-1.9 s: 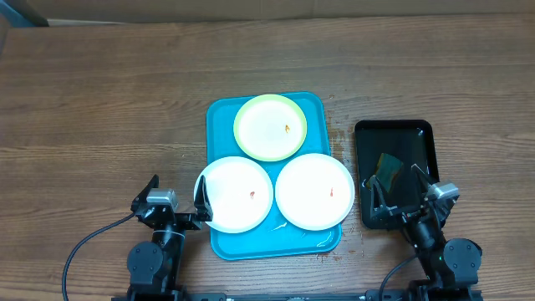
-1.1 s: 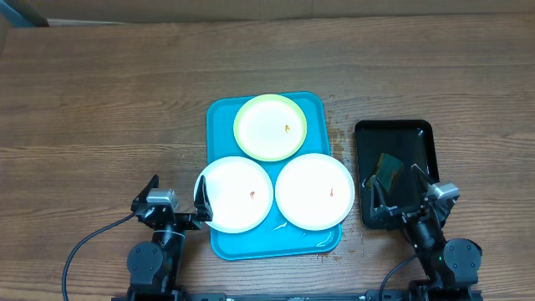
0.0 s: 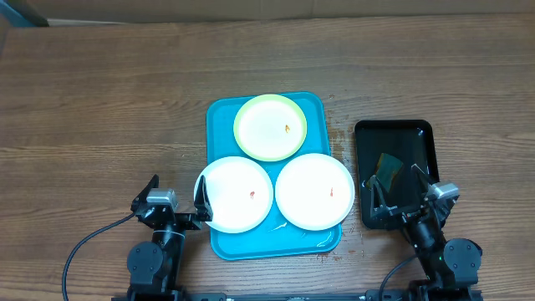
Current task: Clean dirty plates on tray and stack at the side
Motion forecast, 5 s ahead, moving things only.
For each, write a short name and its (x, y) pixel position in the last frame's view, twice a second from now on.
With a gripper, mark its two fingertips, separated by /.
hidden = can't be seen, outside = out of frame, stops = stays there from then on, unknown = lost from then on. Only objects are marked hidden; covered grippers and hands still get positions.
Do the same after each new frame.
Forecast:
robot's left gripper: (159, 176)/(202, 177) (158, 176)/(202, 177) (158, 175)/(202, 178) (159, 177)/(202, 177) (163, 179)/(199, 174) (169, 178)/(204, 175) (181, 174)/(217, 181) (185, 165)/(223, 159) (213, 167)/(248, 162) (240, 172)/(281, 186) (240, 161)/(283, 176)
robot's right gripper: (374, 177)/(411, 168) (374, 177)/(411, 168) (374, 177)/(411, 168) (374, 177)/(411, 168) (374, 177)/(411, 168) (365, 184)/(400, 170) (371, 181)/(404, 165) (373, 127)/(411, 132) (369, 138)/(403, 153) (381, 179)/(390, 184) (391, 168)/(409, 178)

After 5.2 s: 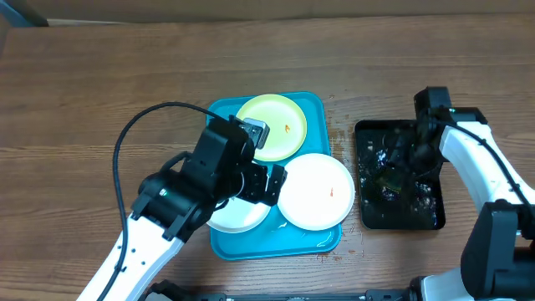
green and yellow sponge: (393, 174) (393, 174) (388, 183) (388, 186) (387, 189) (387, 190) (387, 191) (387, 191) (378, 186) (354, 184) (323, 189)
robot's left gripper: (242, 162)/(285, 176) (248, 166)/(289, 178) (248, 166)/(288, 179) (247, 167)/(288, 181) (250, 171)/(289, 184) (255, 181)/(290, 189) (280, 176)/(293, 179) (279, 180)/(281, 180) stops
robot's right gripper: (390, 168)/(410, 178) (400, 169)/(400, 170) (382, 182)/(401, 192) (389, 182)/(389, 182) (383, 174)/(397, 182) (387, 188)/(388, 188) (387, 188)/(387, 188) (387, 188)/(387, 188) (387, 194)/(387, 194) (353, 184)/(353, 184) (319, 185)/(319, 185)

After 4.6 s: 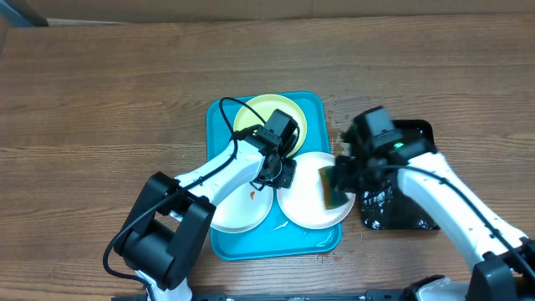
white plate: (316, 190) (317, 190) (317, 189) (316, 188) (316, 186) (324, 173) (350, 146) (383, 117) (391, 106) (393, 113) (398, 123)
green and yellow sponge: (334, 186) (319, 190) (342, 183) (371, 174) (398, 167) (398, 181) (399, 189) (399, 189) (399, 189) hidden hidden
robot's left gripper: (281, 180)/(281, 180) (282, 180)/(282, 180) (285, 182)/(285, 182) (282, 182)/(282, 182) (279, 180)/(279, 180) (281, 168)/(281, 169) (319, 124)/(319, 125) (354, 95)/(354, 95) (358, 101)/(358, 101) (400, 112)/(400, 112) (393, 108)/(393, 108)
robot's right gripper: (333, 185)/(333, 185) (320, 188)/(320, 188) (345, 190)/(345, 190) (371, 178)/(371, 178) (404, 161)/(404, 161) (391, 175)/(420, 198) (405, 158)/(427, 185) (406, 164)/(430, 192) (445, 160)/(463, 195) (463, 154)/(471, 195) (463, 154)/(471, 194)

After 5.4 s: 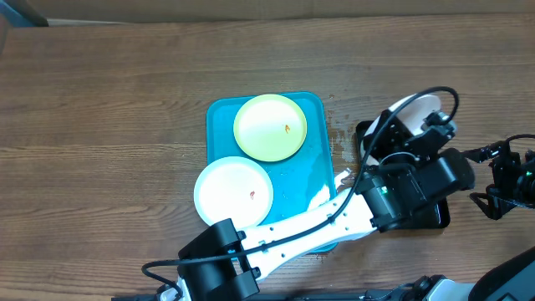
white plate: (401, 131) (293, 113) (169, 124) (131, 168) (129, 173) stops
green and yellow sponge: hidden (399, 189) (399, 189) (399, 189) (399, 189) (397, 189) (395, 186) (398, 177) stops
robot's left gripper: (383, 111)/(383, 112) (250, 93)/(250, 93) (104, 151)/(104, 151) (98, 198)/(99, 195) (133, 153)/(151, 141) (188, 162)/(199, 161) (172, 156)/(214, 163) (171, 157)/(215, 165) (171, 157)/(215, 165) (159, 162)/(205, 166) (164, 177)/(208, 175)
robot's right gripper: (463, 154)/(471, 194) (463, 154)/(470, 194) (443, 151)/(456, 189) (442, 152)/(457, 190) (406, 160)/(435, 188) (397, 193)/(406, 200) (400, 197)/(400, 197) (396, 169)/(415, 181) (392, 186)/(395, 189) (398, 167)/(412, 176) (397, 175)/(407, 182)

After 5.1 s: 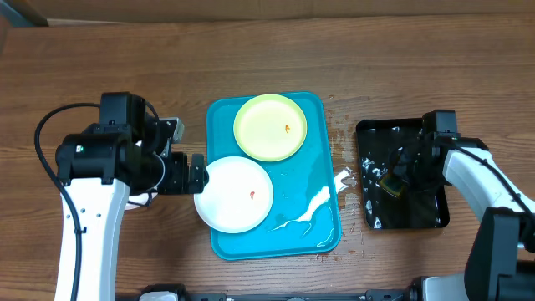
white plate: (233, 194) (233, 194) (233, 194) (242, 195) (256, 196) (268, 197) (269, 195) stops
yellow-green plate: (270, 127) (270, 127) (270, 127) (271, 127) (274, 127) (276, 126) (278, 123) (278, 121) stops
green and yellow sponge: (396, 178) (395, 179) (395, 180) (389, 177) (378, 174) (357, 173) (298, 182) (276, 189) (289, 190) (312, 183) (362, 165)
robot's left gripper: (164, 182)/(207, 179) (137, 192)/(186, 184) (171, 189)/(193, 184) (200, 197)/(200, 197) (221, 198)/(221, 198) (231, 194)/(232, 194) stops
robot's right gripper: (397, 177)/(405, 182) (400, 180)/(400, 180) (399, 180)/(399, 180) (399, 181)/(399, 181) (399, 177)/(399, 177) (356, 178)/(356, 178) (287, 178)/(287, 178) (279, 194)/(279, 194) (305, 202)/(305, 202) (317, 185)/(317, 185) (382, 152)/(382, 152)

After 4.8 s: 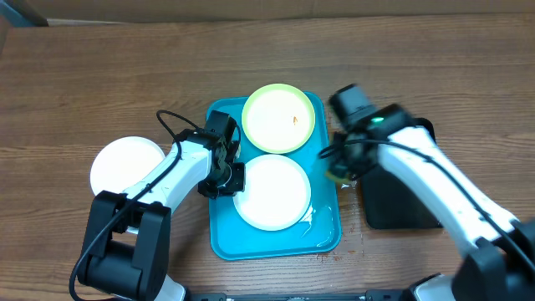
white plate: (272, 192) (272, 194) (271, 190) (286, 190) (292, 191) (291, 194) (290, 200) (327, 171) (364, 143) (393, 121) (390, 122)
green and yellow sponge: (341, 164) (393, 167) (396, 178) (398, 177) (399, 177) (399, 177) (399, 177) hidden hidden hidden hidden
robot's left gripper: (233, 192)/(233, 192) (233, 195)/(234, 195) (234, 183)/(234, 183) (289, 128)/(289, 128) (239, 142)/(269, 146) (248, 181)/(265, 185) (255, 190)/(256, 190) (318, 116)/(318, 116) (365, 109)/(365, 109) (378, 101)/(378, 101) (376, 101)/(377, 101)
robot's right gripper: (345, 165)/(345, 165) (399, 166)/(400, 167) (387, 156)/(413, 176) (470, 148)/(489, 187) stops

